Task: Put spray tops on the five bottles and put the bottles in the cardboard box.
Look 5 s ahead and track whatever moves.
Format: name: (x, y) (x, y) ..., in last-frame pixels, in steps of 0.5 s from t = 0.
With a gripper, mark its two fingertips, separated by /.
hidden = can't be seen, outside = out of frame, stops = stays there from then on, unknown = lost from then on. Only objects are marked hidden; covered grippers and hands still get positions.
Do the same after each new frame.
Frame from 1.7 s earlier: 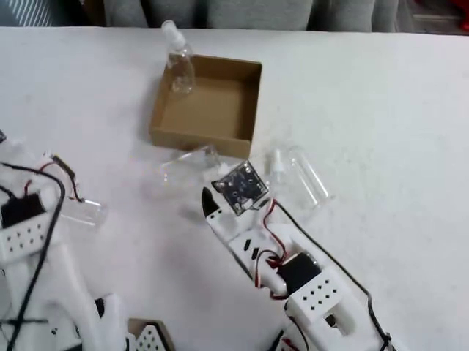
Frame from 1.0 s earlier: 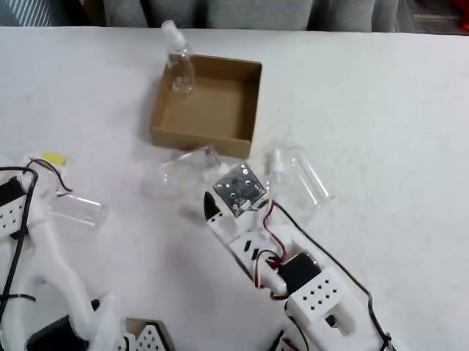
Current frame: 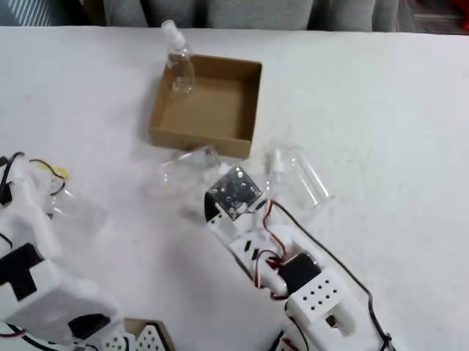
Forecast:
clear plastic bottle: (75, 208) (77, 207) (81, 204) (84, 201) (84, 200) (85, 201) (87, 201) (106, 194) (142, 168) (178, 151) (180, 163)
white spray top: (203, 212) (203, 212) (203, 212) (203, 212) hidden hidden hidden hidden (294, 134) (309, 104) (261, 59)
left gripper: (48, 215)/(68, 176) (56, 215)/(73, 180) (65, 205)/(89, 182) (74, 194)/(107, 185) (76, 190)/(112, 189) (77, 190)/(113, 190) (78, 190)/(113, 191) (97, 183)/(130, 185) (135, 150)/(169, 150) (168, 141)/(204, 145) (168, 144)/(211, 150)
right gripper: (207, 192)/(221, 184) (205, 193)/(220, 185) (215, 195)/(230, 187) (219, 218)/(234, 207) (203, 250)/(219, 231) (196, 241)/(213, 221) (196, 225)/(210, 209) (215, 207)/(225, 200) (280, 135)/(298, 132) (297, 88)/(320, 88) (252, 37)/(282, 36)

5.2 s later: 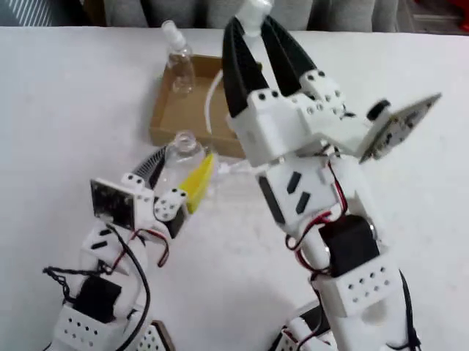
clear plastic bottle: (180, 167) (181, 170) (181, 172) (181, 173) (181, 173) (181, 174) (181, 174) (173, 165) (169, 145) (183, 133) (189, 148)
white spray top: (242, 40) (226, 44) (211, 47) (198, 65) (189, 104) (186, 126) (188, 135) (171, 126) (160, 105) (178, 90) (184, 104)
left gripper: (168, 146)/(213, 152) (168, 147)/(213, 154) (168, 148)/(213, 156) (169, 148)/(213, 157) (169, 148)/(213, 157) (169, 148)/(213, 157) (169, 149)/(214, 157) (155, 141)/(201, 144) (148, 124)/(193, 120) (166, 116)/(208, 111) (172, 129)/(216, 126)
right gripper: (234, 17)/(267, 15) (217, 22)/(249, 20) (200, 28)/(231, 24) (187, 49)/(215, 44) (178, 94)/(202, 87) (174, 119)/(198, 110) (185, 131)/(228, 111) (206, 153)/(233, 140) (210, 182)/(216, 180) (195, 193)/(201, 190) (193, 191)/(199, 187)

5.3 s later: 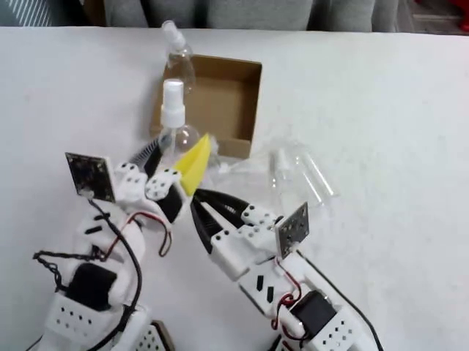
clear plastic bottle: (180, 155) (181, 158) (182, 162) (166, 111) (167, 83) (169, 86) (171, 94) (172, 94) (177, 95) stops
white spray top: (173, 112) (170, 120) (166, 128) (140, 82) (153, 48) (162, 50) (166, 61) (166, 61) (174, 66) stops
left gripper: (161, 136)/(208, 133) (161, 139)/(207, 136) (161, 143)/(207, 139) (136, 95)/(180, 87) (149, 64)/(182, 59) (154, 64)/(185, 61) (156, 75)/(187, 72) (157, 75)/(188, 72) (159, 77)/(199, 77) (159, 82)/(206, 83) (155, 94)/(206, 95)
right gripper: (192, 193)/(197, 189) (193, 192)/(198, 188) (193, 191)/(199, 187) (207, 186)/(213, 184) (252, 177)/(257, 176) stops

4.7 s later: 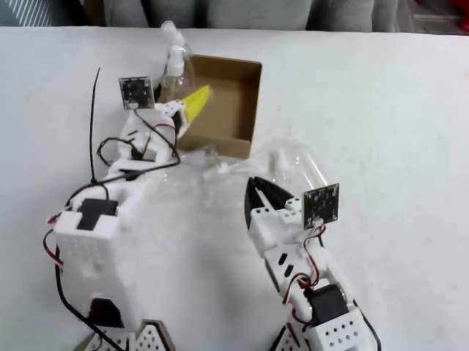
clear plastic bottle: (185, 168) (185, 168) (185, 168) (185, 168) hidden (184, 168) (180, 169) (179, 169) (178, 169) (168, 171) (149, 173)
left gripper: (159, 83)/(209, 86) (152, 101)/(204, 101) (127, 122)/(176, 118) (148, 124)/(157, 123) (221, 135)/(227, 134) (220, 163)/(226, 163) (189, 188)/(195, 188) (204, 157)/(209, 157) (226, 158)/(232, 157) (214, 171)/(221, 170) (170, 190)/(177, 189)
right gripper: (249, 178)/(255, 177) (249, 178)/(255, 177) (250, 180)/(256, 179) (250, 184)/(256, 183) (250, 185)/(256, 184) stops

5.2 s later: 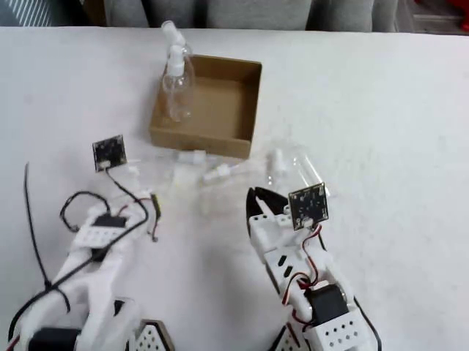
clear plastic bottle: (141, 174) (138, 174) (138, 174) (138, 174) (141, 183) (142, 193) (131, 203) (122, 211) stops
left gripper: (148, 199)/(155, 197) (130, 190)/(137, 188) (121, 181)/(136, 175) (113, 184)/(140, 155) (111, 188)/(137, 156) (111, 191)/(136, 164) (110, 189)/(146, 179) (108, 189)/(153, 192) (108, 195)/(148, 198) (110, 194)/(150, 198) (109, 194)/(147, 192)

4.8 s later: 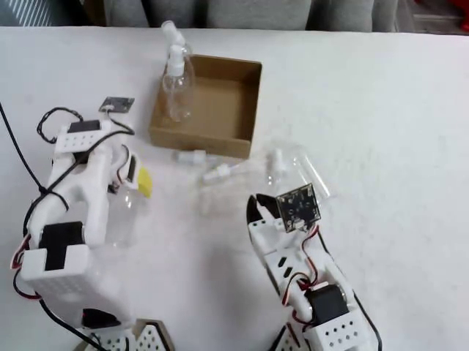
clear plastic bottle: (124, 213) (121, 211) (121, 211) (120, 212) (119, 214) (122, 211) (122, 210) (121, 211) (121, 211) (118, 212) (106, 214)
left gripper: (112, 193)/(149, 197) (105, 195)/(147, 188) (103, 195)/(152, 189) (107, 194)/(153, 197) (108, 194)/(145, 200) (110, 196)/(145, 194) (110, 195)/(148, 193) (108, 192)/(147, 194) (104, 192)/(152, 196) (106, 189)/(149, 194) (107, 187)/(130, 186)

